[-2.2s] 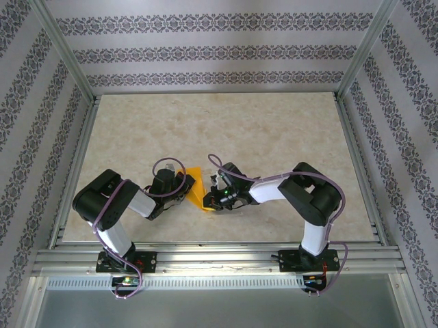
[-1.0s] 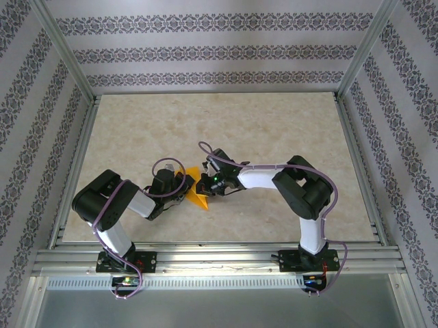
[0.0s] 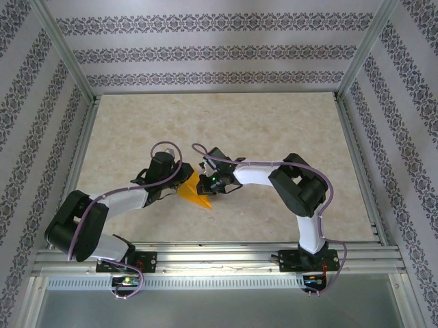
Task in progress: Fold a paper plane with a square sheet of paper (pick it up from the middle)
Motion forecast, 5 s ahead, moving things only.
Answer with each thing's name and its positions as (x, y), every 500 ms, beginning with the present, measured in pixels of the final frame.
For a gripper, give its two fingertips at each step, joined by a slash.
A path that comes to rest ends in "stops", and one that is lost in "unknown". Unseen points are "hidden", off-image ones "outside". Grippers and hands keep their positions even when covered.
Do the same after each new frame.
robot's left gripper: (191, 170)/(192, 169) (192, 180)/(193, 180) (186, 178)/(187, 178) (182, 177)/(182, 176) (182, 176)/(182, 176) (181, 177)/(181, 176) (174, 173)/(175, 173) (166, 166)/(166, 166) (190, 177)/(190, 177) (188, 182)/(189, 182) (189, 182)/(189, 181)
robot's right gripper: (199, 194)/(199, 194) (199, 194)/(199, 194) (199, 194)/(199, 194) (199, 194)/(199, 194) (183, 180)/(183, 180) (189, 187)/(189, 187) (190, 188)/(191, 188) (192, 190)/(192, 190) (192, 190)/(192, 190) (197, 194)/(197, 194) (203, 199)/(203, 199)

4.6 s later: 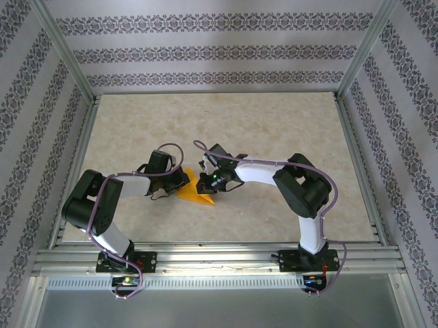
orange folded paper: (192, 187) (192, 187) (192, 187) (192, 187) (192, 187) (192, 187) (192, 187) (200, 179) (211, 171) (225, 169) (227, 173)
robot's left gripper: (189, 182)/(189, 182) (189, 182)/(189, 181) (188, 182)/(189, 182) (188, 182)/(189, 182) (188, 182)/(189, 182) (188, 182)/(189, 182) (188, 182)/(188, 182) (186, 176)/(190, 174) (176, 157)/(185, 154) (159, 161)/(179, 159) (153, 164)/(173, 160)
robot's right gripper: (198, 193)/(198, 193) (203, 200)/(203, 200) (208, 206)/(208, 206) (211, 195)/(214, 195) (211, 202)/(215, 204) (206, 200)/(209, 202) (205, 194)/(208, 195) (205, 191)/(205, 192) (228, 175)/(228, 175) (260, 164)/(260, 164) (230, 192)/(231, 189)

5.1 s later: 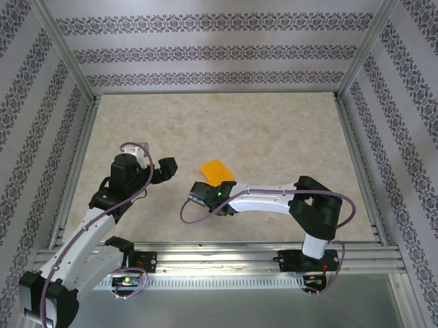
orange folded paper: (220, 178) (214, 185) (214, 185) (213, 185) (214, 184) (216, 183) (218, 184) stops
robot's left gripper: (154, 165)/(174, 161) (174, 167)/(183, 164) (187, 170)/(190, 168) (203, 180)/(205, 179) (210, 178)/(211, 178) (211, 180)/(211, 180) (215, 180)/(215, 180) stops
robot's right gripper: (223, 199)/(225, 193) (224, 183)/(226, 183) (216, 196)/(216, 196) (212, 198)/(212, 198) (211, 195)/(211, 195) (218, 183)/(222, 185) (232, 178)/(237, 181) (231, 184)/(235, 187) (227, 179)/(231, 182) (225, 174)/(228, 176) (226, 178)/(229, 180)

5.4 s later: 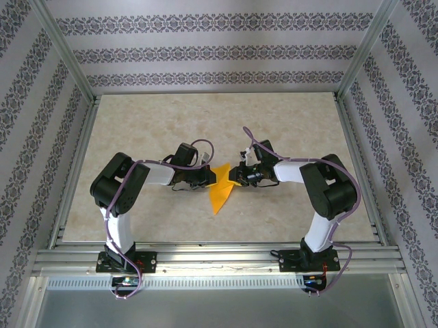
orange folded paper: (220, 185) (220, 185) (225, 176) (225, 174) (225, 173) (225, 173) (225, 173) (226, 173) (227, 177) (229, 176) (224, 174)
robot's left gripper: (217, 182)/(217, 182) (216, 181)/(218, 181) (217, 176)/(223, 177) (219, 192)/(228, 201) (218, 188)/(226, 196) (216, 186)/(220, 191) (217, 187)/(219, 189) (218, 188)/(218, 188) (220, 191)/(221, 192) (222, 193)/(222, 193) (220, 189)/(220, 189)
robot's right gripper: (227, 179)/(229, 181) (228, 181)/(228, 181) (231, 170)/(231, 170) (232, 171)/(232, 171) (232, 170)/(232, 170) (231, 169)/(231, 169) (230, 169)/(230, 170) (230, 170)/(231, 171) (242, 166)/(247, 171) (253, 164)/(260, 171) (260, 159)/(274, 166)

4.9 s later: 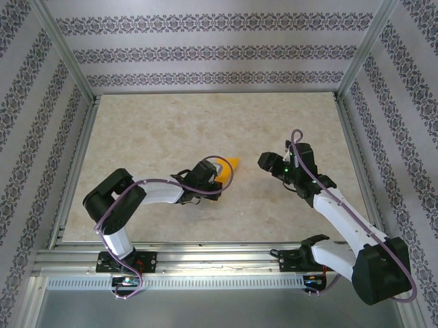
orange folded paper: (223, 174) (227, 175) (231, 176) (235, 177) stops
robot's left gripper: (219, 190)/(220, 190) (227, 188)/(227, 188) (230, 190)/(230, 190) (230, 191)/(231, 191) (230, 191)/(231, 191) (232, 190)/(232, 190) (232, 190)/(232, 190) (232, 189)/(232, 189) (232, 190)/(233, 189) (229, 191)/(231, 190) (228, 194)/(231, 193)
robot's right gripper: (261, 159)/(272, 165) (259, 158)/(272, 167) (239, 176)/(242, 177) (233, 176)/(234, 177) (231, 174)/(231, 174) (233, 173)/(234, 174) stops

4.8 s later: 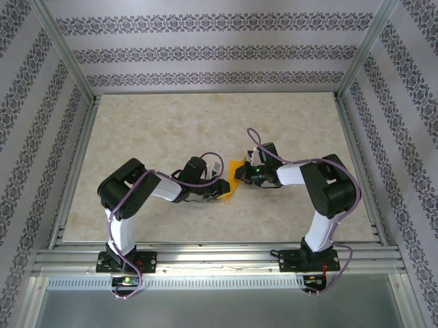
orange folded paper: (236, 176) (236, 176) (236, 176) (236, 176) (236, 176) (235, 176) (235, 177) (235, 177) (232, 180) (230, 183) (230, 184)
robot's left gripper: (229, 192)/(232, 191) (228, 195)/(228, 195) (227, 198)/(229, 198) (228, 199)/(228, 199) (226, 202)/(226, 202) (226, 193)/(226, 193) (237, 187)/(237, 187) (234, 191)/(235, 191) (232, 193)/(233, 193) (229, 198)/(230, 198) (229, 198)/(230, 198)

